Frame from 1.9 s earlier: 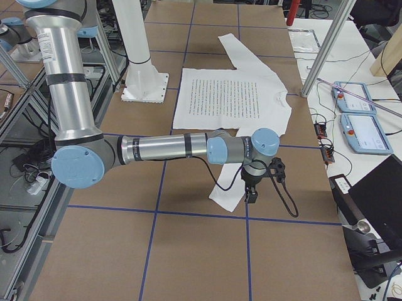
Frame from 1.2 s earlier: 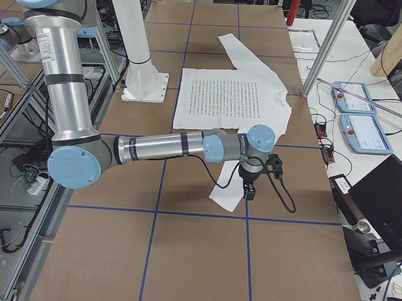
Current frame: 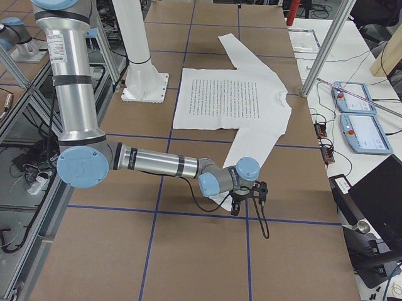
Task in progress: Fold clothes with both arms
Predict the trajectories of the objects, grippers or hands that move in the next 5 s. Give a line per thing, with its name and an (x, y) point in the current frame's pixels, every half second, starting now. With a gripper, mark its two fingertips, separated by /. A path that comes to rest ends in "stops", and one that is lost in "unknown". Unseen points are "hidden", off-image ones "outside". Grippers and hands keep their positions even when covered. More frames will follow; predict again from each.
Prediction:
white long-sleeved shirt: (237, 109) (237, 109) (237, 109) (237, 109) (237, 108) (238, 106) (238, 102) (236, 98) (235, 95) stops
robot's left gripper: (243, 4)/(240, 9) (243, 4)/(240, 9) (244, 4)/(240, 9) (243, 4)/(240, 9) (243, 4)/(240, 9) (243, 4)/(240, 9) (244, 4)/(240, 9) (243, 4)/(240, 9) (243, 4)/(240, 10) (243, 5)/(239, 11) (241, 12)/(238, 17)
robot's right gripper: (236, 194)/(234, 211) (233, 202)/(230, 218) (231, 202)/(229, 217) (231, 206)/(230, 212) (234, 196)/(233, 196) (243, 160)/(243, 160) (254, 112)/(254, 113) (254, 74)/(254, 75) (245, 65)/(245, 66) (239, 60)/(239, 60) (238, 53)/(235, 59)

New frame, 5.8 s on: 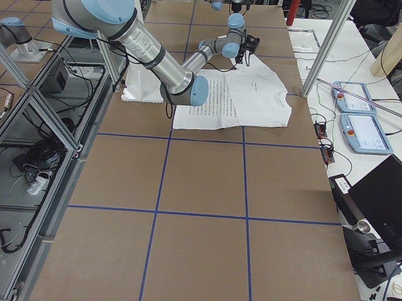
robot's left gripper: (235, 24)/(234, 29) (231, 30)/(230, 34) (229, 34)/(228, 37) (229, 35)/(228, 38) (229, 37)/(229, 37) (232, 37)/(232, 37) (235, 44)/(235, 44) (235, 58)/(235, 58) (247, 82)/(247, 82) (240, 98)/(241, 98) (236, 104)/(236, 104)
robot's right gripper: (248, 51)/(242, 63) (249, 58)/(242, 70) (248, 59)/(241, 71) (248, 59)/(241, 71) (248, 59)/(241, 71) (248, 66)/(241, 78) (255, 83)/(249, 97) (257, 115)/(253, 131) (253, 132)/(250, 148) (250, 136)/(246, 154) (247, 138)/(243, 155)

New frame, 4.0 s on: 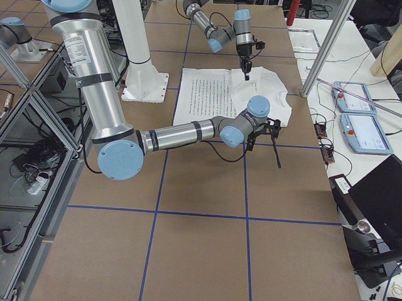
robot's left gripper: (247, 81)/(247, 81) (241, 98)/(241, 98) (236, 104)/(236, 104) (235, 105)/(236, 105) (230, 94)/(233, 94) (226, 70)/(227, 71) (227, 59)/(227, 60) stops
robot's right gripper: (254, 131)/(250, 147) (250, 136)/(246, 153) (247, 138)/(243, 155) (247, 137)/(243, 154) (243, 125)/(237, 141) (217, 110)/(210, 124) (195, 113)/(186, 125) (181, 119)/(173, 130) (177, 121)/(169, 131) stops

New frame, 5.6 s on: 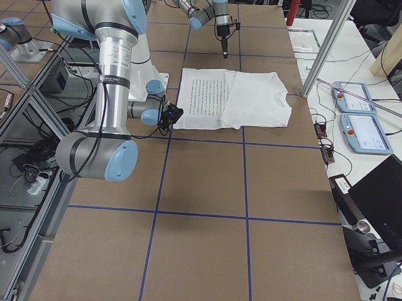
robot's left gripper: (226, 58)/(226, 59) (226, 58)/(226, 59) (226, 58)/(225, 59) (225, 58)/(225, 60) (225, 58)/(225, 60) (225, 58)/(225, 59) (225, 57)/(225, 59) (225, 57)/(225, 59) (214, 61)/(215, 63) (192, 63)/(193, 68) (183, 65)/(184, 71)
robot's right gripper: (175, 123)/(169, 130) (172, 127)/(172, 127) (173, 124)/(173, 124) (173, 125)/(172, 126) (177, 122)/(169, 130) (177, 122)/(171, 128) (177, 124)/(173, 128) (177, 126)/(177, 126) (177, 122)/(177, 122) stops

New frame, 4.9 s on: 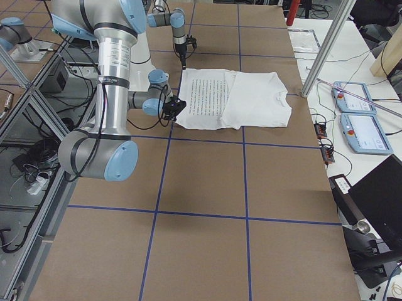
white long-sleeved shirt: (232, 99) (232, 99) (232, 99) (232, 99) (232, 99) (229, 98) (223, 95) (217, 93) (224, 93) (232, 95) (239, 96)
robot's left gripper: (184, 65)/(185, 70) (183, 67)/(183, 72) (183, 67)/(184, 72) (184, 68)/(185, 72) (185, 70)/(185, 70) (184, 65)/(184, 65) (181, 56)/(181, 56) (175, 51)/(175, 51) (190, 46)/(190, 46) (228, 50)/(228, 50) (252, 58)/(252, 58)
robot's right gripper: (175, 121)/(175, 121) (175, 120)/(175, 120) (175, 120)/(175, 120) (175, 120)/(175, 120) (175, 120)/(175, 120) (171, 116)/(171, 116) (160, 106)/(160, 106) (156, 102)/(156, 102) (172, 99)/(172, 99) (207, 100)/(207, 100) (238, 111)/(238, 111)

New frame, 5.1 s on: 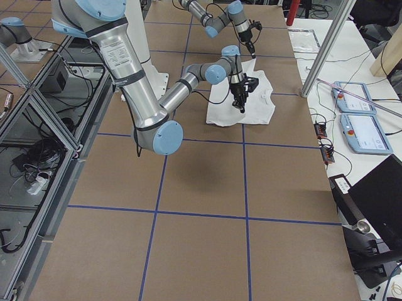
white long-sleeved shirt: (241, 97) (243, 96) (245, 96) (246, 97) (246, 97) (246, 97) (246, 97) (246, 97) (246, 97) (233, 100) (217, 104)
robot's left gripper: (254, 59)/(254, 59) (261, 64)/(261, 64) (263, 67)/(263, 67) (262, 67)/(262, 67) (259, 65)/(261, 67) (259, 64)/(261, 67) (258, 64)/(261, 67) (258, 64)/(261, 67) (258, 64)/(260, 67) (258, 64)/(261, 67) (254, 63)/(256, 65)
robot's right gripper: (242, 113)/(242, 113) (262, 119)/(262, 119) (266, 119)/(266, 119) (268, 117)/(268, 117) (268, 109)/(264, 116) (244, 110)/(237, 118) (229, 115)/(221, 122) (223, 119)/(215, 125) (220, 121)/(217, 124) (215, 119)/(215, 119) (182, 107)/(181, 107)

